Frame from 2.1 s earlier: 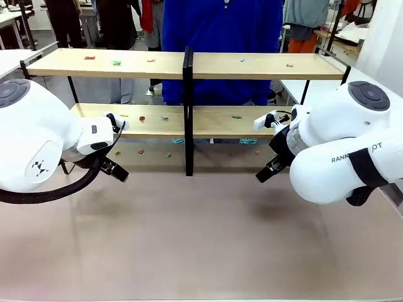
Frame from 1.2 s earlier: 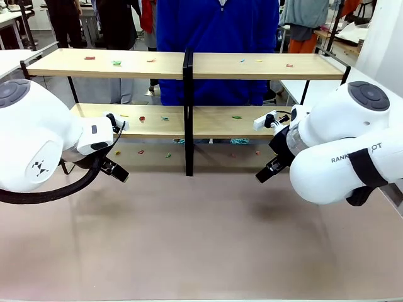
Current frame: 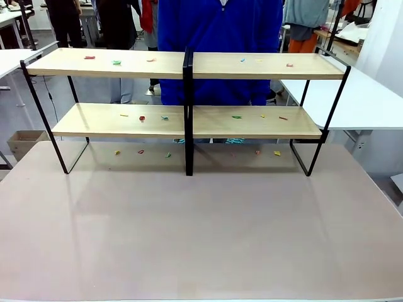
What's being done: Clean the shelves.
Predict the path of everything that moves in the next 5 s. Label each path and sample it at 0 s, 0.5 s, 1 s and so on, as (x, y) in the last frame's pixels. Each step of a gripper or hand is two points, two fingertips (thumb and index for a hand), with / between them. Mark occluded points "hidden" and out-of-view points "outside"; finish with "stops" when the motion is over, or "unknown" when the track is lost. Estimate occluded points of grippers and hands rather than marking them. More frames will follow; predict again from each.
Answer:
turquoise chenille duster: (236, 133) (229, 126) (221, 96) (226, 32) (239, 3) (248, 2) (255, 2) (262, 2) (262, 11) (258, 17) (264, 14)
hand on the right: outside outside (236, 78)/(240, 86) (227, 22)/(228, 29) (241, 1)/(243, 6) (251, 1)/(253, 6) (249, 3)/(250, 9) (247, 5)/(246, 12) (243, 10)/(244, 18) (239, 12)/(240, 20) (239, 9)/(237, 18)
robot's right gripper: outside outside outside outside outside outside outside outside outside/(402, 59) stops

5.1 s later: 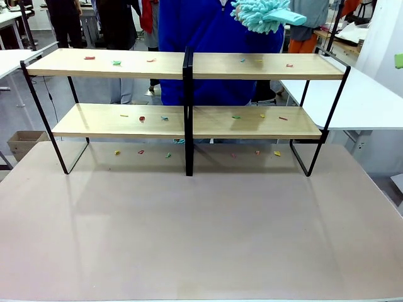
turquoise chenille duster: (266, 13) (266, 12) (266, 13) (266, 13) (266, 12) (267, 12) (278, 12) (331, 8) (374, 5) hidden hidden
turquoise chenille duster: (179, 133) (179, 133) (179, 133) (179, 133) (181, 133) (184, 133) (186, 133) (183, 133) (181, 133) hidden (216, 129)
hand on the left: outside outside outside outside outside outside outside outside (177, 140)/(172, 142) (176, 139)/(170, 141) (183, 132)/(176, 136)
hand on the right: (239, 8)/(236, 18) (239, 7)/(237, 16) (240, 8)/(237, 17) (240, 8)/(238, 17) (241, 7)/(239, 16) (242, 7)/(241, 16) (245, 21)/(244, 29) (250, 87)/(252, 91) (254, 140)/(259, 142) (250, 140)/(256, 142) (241, 135)/(247, 137)
robot's right gripper: outside/(402, 59) (352, 41)/outside (329, 38)/outside (280, 36)/outside (280, 25)/(275, 6) (278, 22)/(276, 16) (278, 23)/(277, 18) (308, 14)/(307, 8) outside outside outside

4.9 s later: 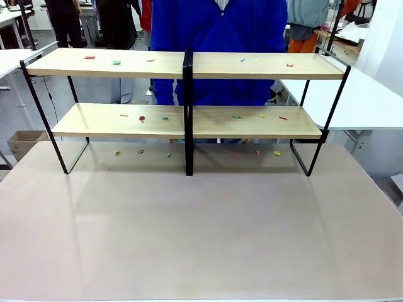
turquoise chenille duster: hidden hidden hidden (361, 147) (308, 204) (251, 214) (200, 207) (200, 188) (186, 174) (180, 168) (177, 166)
turquoise chenille duster: (211, 133) (237, 114) (231, 103) (213, 62) (198, 16) (169, 29) (133, 33) (97, 32) (77, 30) (66, 27) (70, 5)
red paper scrap: (89, 58) (89, 58) (89, 58) (89, 58) (89, 58) (89, 58) (89, 58) hidden hidden (52, 160) (52, 160)
green paper scrap: (117, 63) (117, 63) (117, 63) (117, 63) (117, 63) (117, 63) (110, 63) hidden hidden (43, 160) (43, 160)
orange paper scrap: (151, 60) (151, 60) (151, 60) (151, 60) (151, 60) (151, 60) hidden hidden hidden (46, 184) (48, 184)
hand on the left: (176, 137)/(171, 141) (207, 113)/(197, 118) (212, 98)/(203, 101) (198, 62)/(193, 63) (181, 14)/(177, 21) (162, 3)/(156, 9) (147, 11)/(140, 8) (123, 11)/(117, 9) (109, 11)/(101, 9) (101, 10)/(92, 8) (103, 5)/(95, 3)
hand on the right: (242, 140)/(248, 142) (235, 114)/(244, 117) (238, 105)/(247, 107) (242, 105)/(251, 110) outside outside outside outside outside outside outside
robot's right gripper: outside outside outside outside outside (285, 230)/(281, 232) (229, 228)/(224, 229) (217, 207)/(214, 207) (195, 199)/(191, 199) (192, 194)/(188, 193) (187, 189)/(183, 188)

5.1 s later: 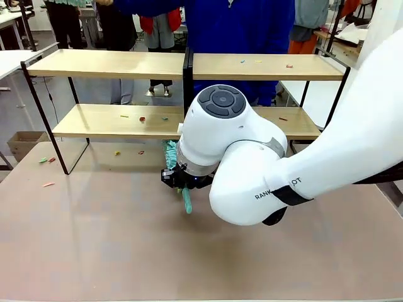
turquoise chenille duster: (177, 165) (178, 166) (173, 162) (162, 164) (145, 169) (127, 175) (116, 187) (123, 208) (122, 179) (142, 198) (171, 213)
turquoise chenille duster: (71, 1) (159, 44) hidden hidden hidden hidden (213, 83) (211, 83) (215, 86) (232, 89) (255, 93)
yellow paper scrap: (117, 153) (117, 153) (117, 153) (117, 153) hidden hidden hidden (69, 233) (58, 189) (75, 208) (100, 218)
pink-red paper scrap: (141, 152) (141, 152) (141, 152) (141, 152) (118, 161) (95, 171) (75, 192) (69, 248) (66, 255) stops
hand on the left: (104, 4)/(96, 2) (137, 40)/(132, 47) outside outside outside outside (193, 54)/(186, 57) (200, 53)/(192, 55) outside outside outside
robot's right gripper: (185, 190)/(181, 190) (186, 191)/(182, 191) (183, 185)/(179, 185) (172, 191)/(168, 190) (159, 187)/(155, 187) (145, 187)/(141, 188) (140, 200)/(137, 202) (179, 209)/(178, 212) (173, 191)/(172, 192) (188, 216)/(186, 217) (238, 233)/(236, 235)

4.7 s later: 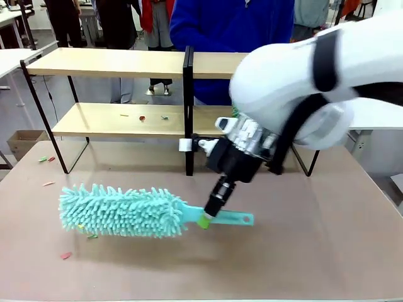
turquoise chenille duster: (150, 213) (186, 213) (194, 198) (208, 194) (224, 172) (346, 65) (397, 14) (398, 9) (398, 9) (397, 9) (389, 38)
turquoise chenille duster: (240, 91) (264, 94) (279, 98) (295, 96) (286, 84) (233, 115) (194, 131) hidden hidden (167, 114) (162, 69)
yellow paper scrap: (81, 226) (113, 213) (113, 202) (116, 201) (133, 174) hidden hidden hidden hidden hidden (317, 3)
hand on the left: outside outside (268, 81)/(264, 86) (275, 84)/(269, 88) outside (185, 111)/(178, 115) outside outside outside (157, 99)/(152, 99) (149, 46)/(145, 50)
hand on the right: outside outside outside outside outside outside outside (246, 140)/(251, 142) outside outside (233, 108)/(238, 114)
robot's right gripper: (204, 225)/(202, 227) (234, 235)/(232, 237) (249, 224)/(248, 226) (289, 218)/(291, 220) (296, 205)/(298, 208) outside outside outside outside outside outside

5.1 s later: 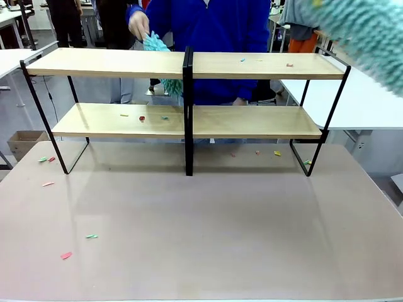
turquoise chenille duster: (387, 45) (341, 49) (341, 48) (298, 44) (287, 58) (353, 65) (341, 43) (343, 42) (342, 36) (358, 11) (401, 3)
turquoise chenille duster: (162, 62) (169, 88) (151, 94) (123, 95) (89, 97) (85, 89) (163, 87) (172, 130) hidden hidden (194, 128)
yellow paper scrap: (317, 3) (248, 30) (261, 39) (237, 45) (236, 60) (314, 62) (305, 38) (303, 60) stops
thin yellow paper scrap: (124, 115) (124, 115) (119, 115) (93, 117) hidden (52, 167) stops
red paper scrap: (142, 118) (141, 118) (132, 118) (97, 117) hidden (64, 160) stops
blue paper scrap: (164, 118) (164, 118) hidden hidden hidden (52, 164) stops
blue paper scrap: (242, 60) (242, 60) (242, 60) (242, 60) hidden hidden hidden (323, 59) hidden (323, 59) (323, 59)
pink paper scrap: (290, 65) (290, 65) (290, 65) hidden hidden hidden hidden (326, 162) stops
hand on the left: (148, 35)/(144, 41) (168, 54)/(161, 58) (169, 58)/(162, 61) outside outside outside outside outside (169, 140)/(164, 142) (171, 134)/(165, 136) (177, 99)/(173, 103)
hand on the right: (233, 107)/(238, 113) (239, 106)/(244, 113) (239, 106)/(243, 113) (239, 106)/(243, 113) (238, 106)/(242, 113) (239, 106)/(244, 112) (235, 108)/(240, 114) (238, 112)/(242, 118) (243, 140)/(249, 142) (244, 135)/(251, 138) (246, 111)/(251, 117)
robot's right gripper: outside (367, 84)/(365, 87) (383, 74)/(378, 76) (331, 58)/(326, 60) (318, 73)/(313, 75) (382, 85)/(374, 87) (366, 66)/(359, 67) (366, 65)/(359, 66) (369, 61)/(363, 62) outside outside

